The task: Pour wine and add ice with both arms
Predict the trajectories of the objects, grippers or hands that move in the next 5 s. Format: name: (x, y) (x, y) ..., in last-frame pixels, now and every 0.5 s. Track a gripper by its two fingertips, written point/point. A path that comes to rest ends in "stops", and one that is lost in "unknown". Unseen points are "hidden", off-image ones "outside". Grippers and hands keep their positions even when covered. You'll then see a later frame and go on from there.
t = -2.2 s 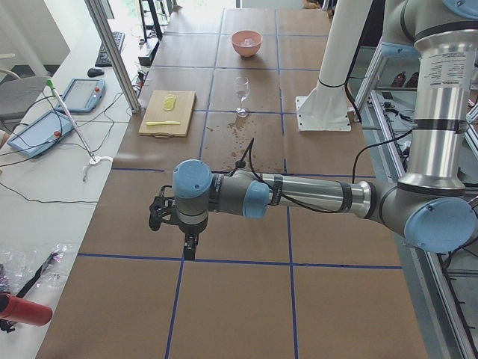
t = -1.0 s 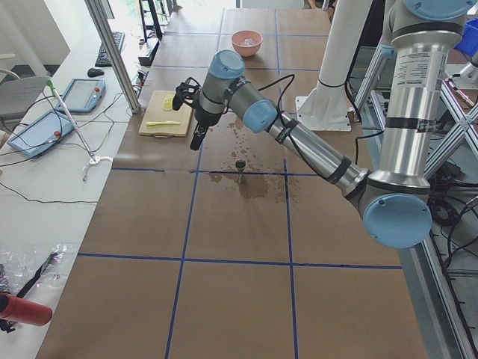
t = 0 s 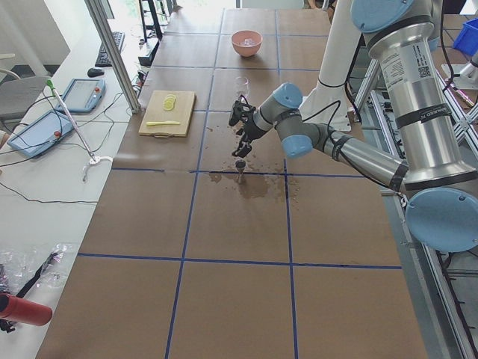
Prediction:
robot's left gripper: (236, 158)/(240, 139) (250, 164)/(251, 146) (253, 175)/(252, 159) (247, 181)/(246, 165) (241, 182)/(241, 166) (238, 181)/(238, 166) (240, 183)/(240, 169) stops
robot's right gripper: outside outside outside outside (226, 5)/(229, 1) (226, 9)/(230, 5) stops

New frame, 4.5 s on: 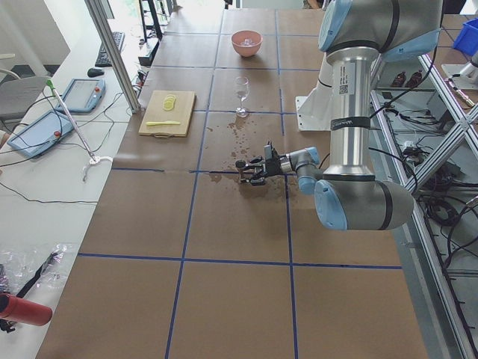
steel jigger: (240, 171) (240, 171) (240, 171) (240, 169) (239, 165) (239, 161) (233, 148) (221, 127) (216, 108) (215, 91) (218, 81)
robot's left gripper: (241, 181)/(241, 170) (240, 180)/(240, 170) (239, 179)/(239, 169) (238, 178)/(238, 169) (237, 175)/(237, 171) (236, 165)/(236, 162) (232, 148)/(232, 144) (215, 125)/(216, 122) (209, 105)/(209, 102) (211, 92)/(213, 89) (216, 84)/(218, 82)

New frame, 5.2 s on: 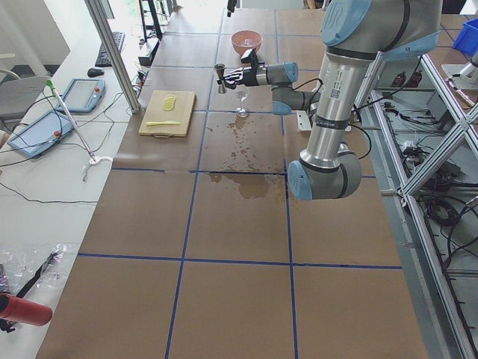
steel jigger: (220, 79) (227, 78) (232, 78) (235, 78) (237, 78) stops
robot's left gripper: (218, 83)/(220, 80) (225, 82)/(227, 80) (230, 81)/(232, 80) (231, 81)/(233, 81) (235, 80)/(237, 81) (236, 79)/(238, 81) stops
robot's right gripper: (230, 20)/(234, 15) (235, 23)/(238, 19) (240, 25)/(243, 21) stops

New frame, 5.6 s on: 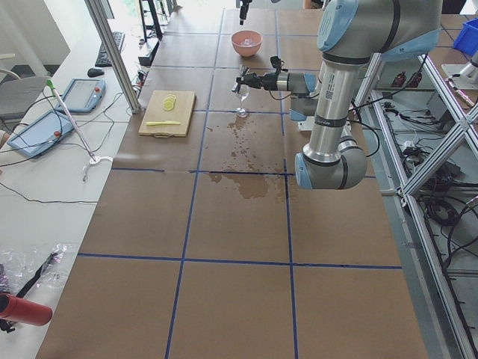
steel jigger: (240, 79) (239, 78) (237, 76) (235, 75) (230, 94) (228, 114) (231, 135) (231, 146) (231, 149) (231, 152) (231, 154)
robot's left gripper: (236, 81)/(238, 82) (236, 80)/(237, 81) (234, 79)/(235, 79) (225, 75)/(227, 75) (219, 87)/(221, 87) (224, 120)/(226, 119) (227, 142)/(229, 140) (226, 150)/(228, 147) (226, 153)/(228, 151) stops
robot's right gripper: (242, 27)/(245, 22) (242, 27)/(245, 22) (242, 27)/(245, 22) (242, 27)/(244, 22) (242, 27)/(245, 22) (242, 27)/(244, 22) (242, 27)/(245, 22) (244, 29)/(246, 23) (246, 35)/(248, 28) (246, 39)/(249, 33) (247, 43)/(250, 36)

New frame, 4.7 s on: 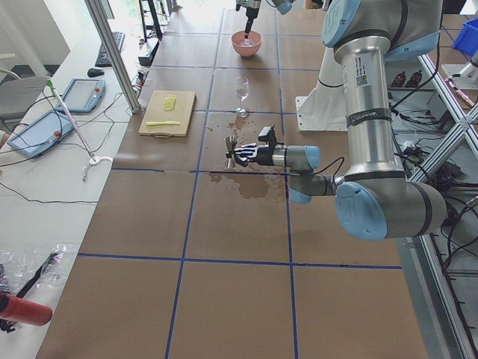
steel jigger: (231, 153) (231, 154) (231, 156) (231, 157) (232, 159) (233, 162) (234, 163) (237, 164) stops
clear ice cube: (247, 43) (247, 43) (247, 43) (247, 43) (247, 43) (247, 43) (247, 41) (245, 37) (244, 34) stops
robot's left gripper: (226, 155)/(228, 153) (226, 156)/(228, 154) (227, 158)/(228, 156) (227, 160)/(228, 158) (227, 164)/(229, 161) (229, 166)/(231, 163) (231, 166)/(233, 163) (236, 167)/(237, 164) stops

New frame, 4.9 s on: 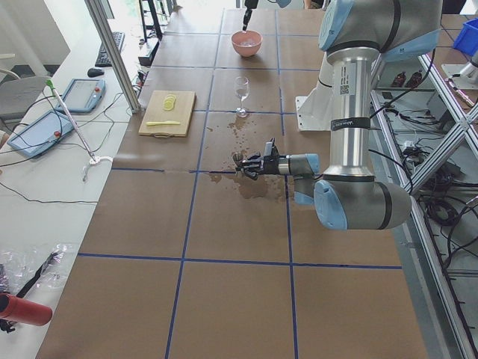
clear ice cube: (243, 31) (243, 31) (243, 31) (242, 28) (241, 26) (237, 26) (230, 28) (228, 37) (229, 49) (234, 60) (239, 69)
robot's left gripper: (236, 169)/(237, 165) (236, 170)/(238, 164) (236, 173)/(239, 161) (240, 174)/(245, 159) (246, 177)/(252, 162) (254, 179)/(262, 164) (263, 183)/(271, 168) (260, 189)/(267, 173) (267, 183)/(273, 166) (273, 163)/(278, 145) (266, 145)/(271, 126)
robot's right gripper: (244, 32)/(245, 31) (244, 32)/(245, 31) (244, 32)/(245, 31) (243, 31)/(244, 30) (242, 27)/(243, 26) (239, 26)/(239, 25) (229, 27)/(230, 27) (228, 38)/(230, 38) (230, 52)/(231, 51) (231, 59)/(232, 59) (238, 70)/(239, 69)

